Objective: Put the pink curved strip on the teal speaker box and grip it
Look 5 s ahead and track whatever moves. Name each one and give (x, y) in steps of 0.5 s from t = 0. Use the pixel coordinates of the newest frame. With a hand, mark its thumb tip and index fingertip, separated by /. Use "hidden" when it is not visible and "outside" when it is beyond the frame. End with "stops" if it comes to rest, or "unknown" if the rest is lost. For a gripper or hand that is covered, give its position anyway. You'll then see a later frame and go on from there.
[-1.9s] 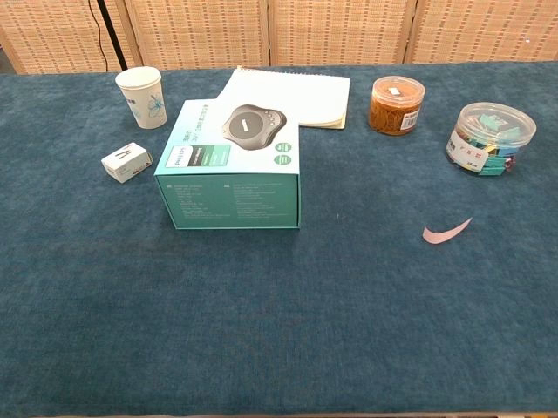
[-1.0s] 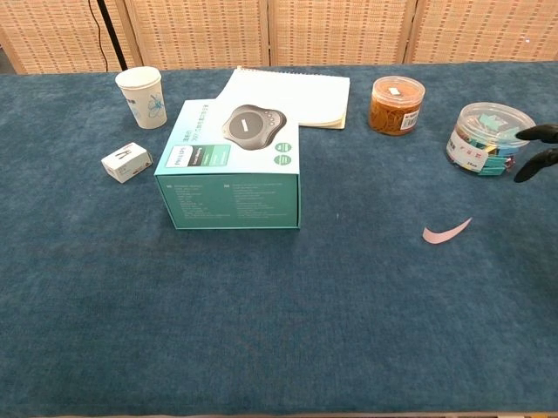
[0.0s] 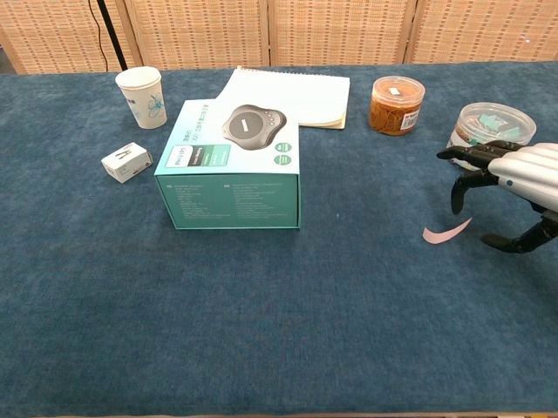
pink curved strip: (446, 234) (446, 234) (447, 235) (449, 230) (426, 161) (358, 106) (284, 105) (255, 125) (249, 136) (249, 143) (256, 145)
right robot hand: (482, 239)/(456, 212) (469, 240)/(453, 224) (471, 235)/(463, 225) (471, 228)/(473, 222) (448, 160)/(454, 153) (382, 101)/(385, 94) (310, 93)/(311, 87) (279, 111)/(278, 105) (270, 122)/(268, 116) (269, 114)/(241, 89) (337, 74)/(289, 24)

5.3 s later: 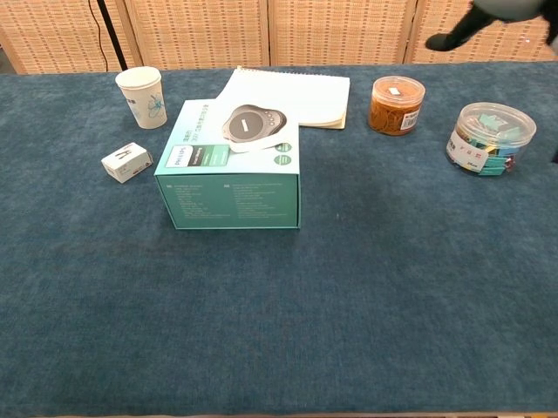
pink curved strip: (256, 145) (256, 145) (256, 145) (256, 145) (256, 145) (256, 145) (256, 145) (257, 145) (254, 145) (245, 143) (237, 141)
left robot hand: outside outside outside (77, 168)/(133, 92) (184, 172)/(200, 117) (229, 157)/(219, 121) (248, 166)/(236, 131) (254, 177)/(240, 141) (248, 182)/(235, 145) (239, 185)/(226, 148) (230, 187)/(217, 150)

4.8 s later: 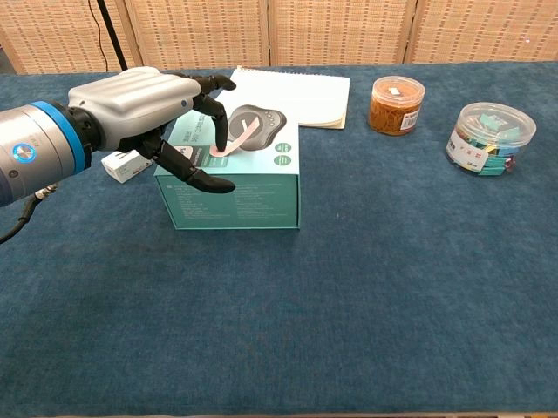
left robot hand: (234, 187)/(221, 150) (224, 186)/(212, 150) (219, 187)/(208, 151) (225, 193)/(215, 155) (219, 187)/(207, 149) (217, 191)/(206, 153) (217, 190)/(206, 153) (222, 191)/(212, 153) (224, 192)/(213, 154) (219, 191)/(209, 153) (218, 192)/(210, 153)

